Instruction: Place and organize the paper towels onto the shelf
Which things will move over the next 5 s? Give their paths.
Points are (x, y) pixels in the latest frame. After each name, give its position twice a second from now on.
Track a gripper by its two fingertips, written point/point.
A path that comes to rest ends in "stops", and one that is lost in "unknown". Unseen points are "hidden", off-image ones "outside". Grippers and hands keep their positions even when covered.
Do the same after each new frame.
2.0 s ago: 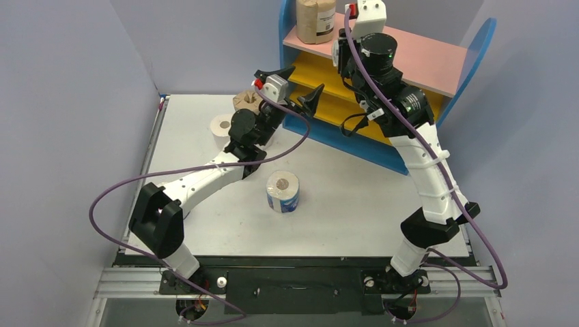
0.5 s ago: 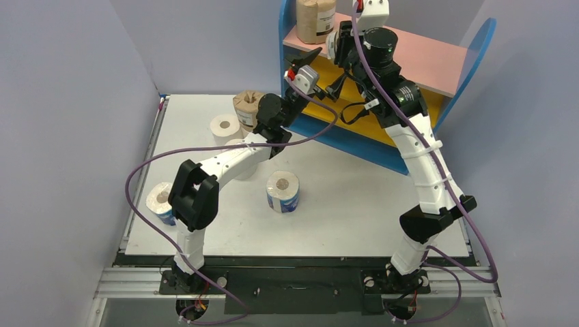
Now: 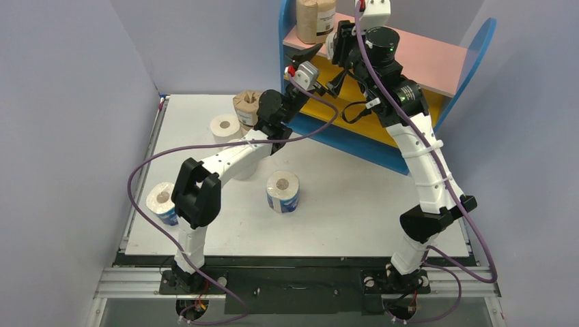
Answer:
brown paper-wrapped roll: (348, 44) (349, 44) (350, 43) (350, 42) (351, 41) (353, 40) (353, 36) (347, 32) stops
robot's left gripper: (324, 43)/(349, 64) (328, 49)/(350, 66) (330, 44)/(352, 61) (331, 44)/(352, 60) (331, 44)/(353, 60) (332, 44)/(353, 60) (331, 39)/(352, 54) (327, 32)/(349, 42) (322, 38)/(346, 48) (264, 66)/(290, 66) (237, 130)/(262, 130)
robot's right gripper: (336, 38)/(348, 38) (334, 37)/(352, 37) (332, 32)/(355, 33) (336, 25)/(358, 29) (338, 18)/(361, 23) (350, 8)/(374, 14) (367, 23)/(390, 31) (377, 39)/(395, 47) (372, 51)/(391, 59) (361, 59)/(384, 66) (340, 54)/(365, 58)

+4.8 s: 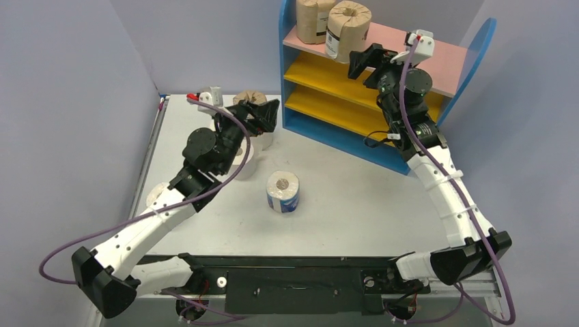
robot's left gripper: (253, 100)/(278, 98) (232, 142)/(256, 144) (228, 171)/(251, 173) (229, 175)/(251, 177) (232, 177)/(254, 179) (233, 178)/(256, 180) (234, 179)/(257, 180) (233, 180)/(255, 181) (233, 182)/(254, 181) (233, 188)/(255, 183) (227, 187)/(249, 178)
robot's right gripper: (351, 52)/(376, 57) (338, 57)/(364, 60) (332, 54)/(359, 55) (332, 47)/(358, 49) (337, 41)/(363, 44) (336, 40)/(362, 44) (337, 40)/(363, 44) (340, 41)/(367, 45) (355, 50)/(382, 56) (336, 109)/(363, 110) (323, 167)/(349, 169)

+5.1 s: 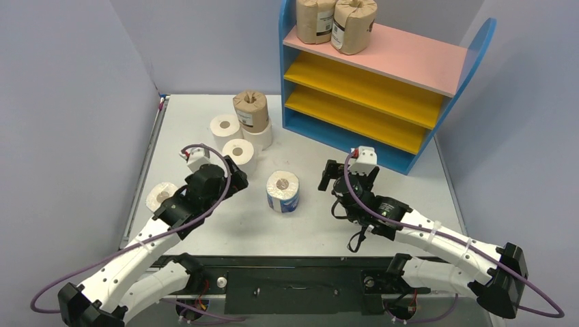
blue-wrapped white roll: (283, 191) (283, 191) (283, 191) (285, 192) (295, 194) (302, 200) (302, 200) (301, 200) (301, 200) (299, 192) (299, 176)
robot's left gripper: (223, 185)/(246, 174) (244, 187)/(266, 179) (247, 188)/(269, 181) (241, 198)/(263, 189) (245, 197)/(266, 189) (261, 192)/(281, 186) (288, 187)/(304, 188) (289, 190)/(299, 192) (288, 193)/(292, 193) (282, 189)/(283, 186) (280, 177)/(279, 174)
robot's right gripper: (323, 172)/(349, 176) (301, 187)/(325, 186) (279, 180)/(303, 177) (281, 182)/(302, 180) (297, 187)/(316, 189) (314, 185)/(334, 189) (321, 187)/(340, 191) (323, 189)/(342, 193) (324, 187)/(344, 191) (322, 185)/(340, 189) (319, 177)/(329, 180)

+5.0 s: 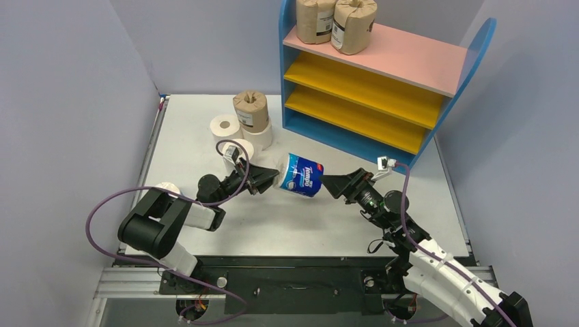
blue-wrapped white roll: (299, 175) (300, 172) (301, 171) (307, 171) (312, 171) (319, 175) (331, 191) (325, 199) (324, 205) stops
robot's left gripper: (280, 176)/(279, 173) (280, 171)/(279, 169) (282, 170)/(280, 167) (283, 169)/(281, 166) (279, 167)/(275, 160) (248, 157)/(248, 150) (242, 172)/(248, 163) (241, 176)/(248, 167) (244, 183)/(253, 174) (237, 184)/(248, 169) (244, 179)/(262, 173)
robot's right gripper: (320, 176)/(329, 179) (316, 176)/(318, 177) (313, 176)/(313, 177) (310, 176)/(309, 176) (314, 180)/(314, 180) (321, 176)/(325, 174) (322, 196)/(327, 194) (317, 207)/(322, 204) (309, 208)/(322, 200) (321, 183)/(344, 179) (325, 187)/(345, 191)

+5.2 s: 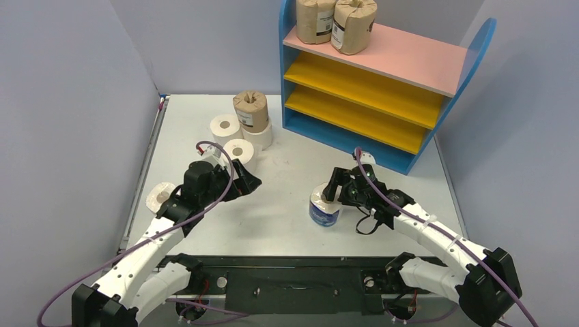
blue-wrapped white roll: (326, 205) (326, 205) (328, 206) (333, 199) (349, 141) (354, 110) (355, 97) stops
robot's left gripper: (242, 186)/(261, 180) (242, 190)/(262, 185) (246, 193)/(266, 188) (248, 193)/(268, 189) (253, 176)/(273, 170) (269, 130)/(286, 127) (294, 99)/(312, 110) (312, 94)/(330, 109) (329, 93)/(347, 110) (332, 90)/(351, 108) (335, 92)/(352, 109)
robot's right gripper: (324, 192)/(341, 195) (327, 195)/(340, 198) (332, 198)/(341, 199) (339, 192)/(347, 193) (358, 132)/(366, 134) (364, 102)/(372, 106) (365, 92)/(372, 97) (366, 87)/(372, 92) (365, 88)/(372, 93) (364, 87)/(371, 92) (362, 83)/(372, 91)

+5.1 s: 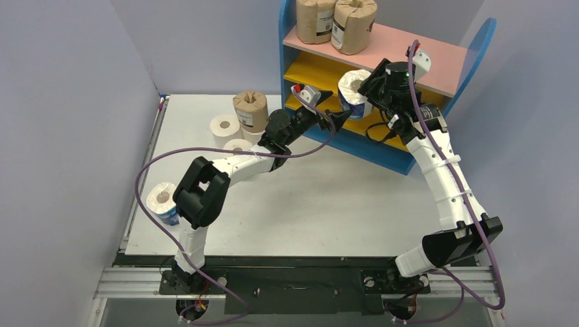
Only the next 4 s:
blue-wrapped white roll: (356, 95) (356, 95) (356, 95) (355, 93) (356, 91) (359, 90) (358, 85) (357, 80) (357, 79)
robot's left gripper: (335, 92)/(353, 109) (337, 90)/(355, 108) (340, 88)/(358, 107) (341, 78)/(360, 98) (342, 77)/(361, 95) (342, 75)/(362, 92) (341, 70)/(362, 86) (340, 68)/(360, 82) (336, 76)/(356, 90)
robot's right gripper: (361, 83)/(372, 91) (361, 80)/(373, 89) (361, 77)/(374, 89) (361, 76)/(374, 88) (362, 79)/(375, 92) (373, 82)/(387, 95) (379, 112)/(393, 123) (376, 124)/(389, 134) (370, 126)/(388, 137)

